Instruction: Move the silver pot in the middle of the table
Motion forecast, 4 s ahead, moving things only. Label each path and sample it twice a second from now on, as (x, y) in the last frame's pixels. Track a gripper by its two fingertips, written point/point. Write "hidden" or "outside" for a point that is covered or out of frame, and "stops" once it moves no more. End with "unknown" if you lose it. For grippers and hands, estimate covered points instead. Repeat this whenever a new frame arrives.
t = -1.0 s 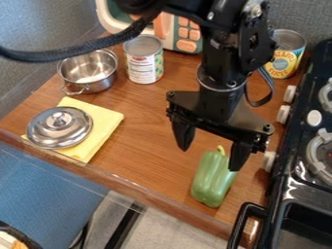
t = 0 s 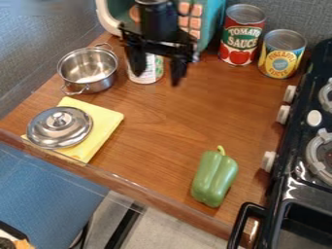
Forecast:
silver pot: (88, 71) (88, 71) (88, 71) (87, 71) (80, 73) (73, 74) (107, 45) (154, 56) (203, 99)
black robot gripper: (138, 76)/(175, 86) (107, 71)/(139, 81) (86, 73)/(115, 83) (89, 77)/(115, 86) (92, 80)/(108, 86) (94, 82)/(101, 86) (135, 57)/(139, 60) (182, 72)/(187, 74) (228, 117)/(232, 120)

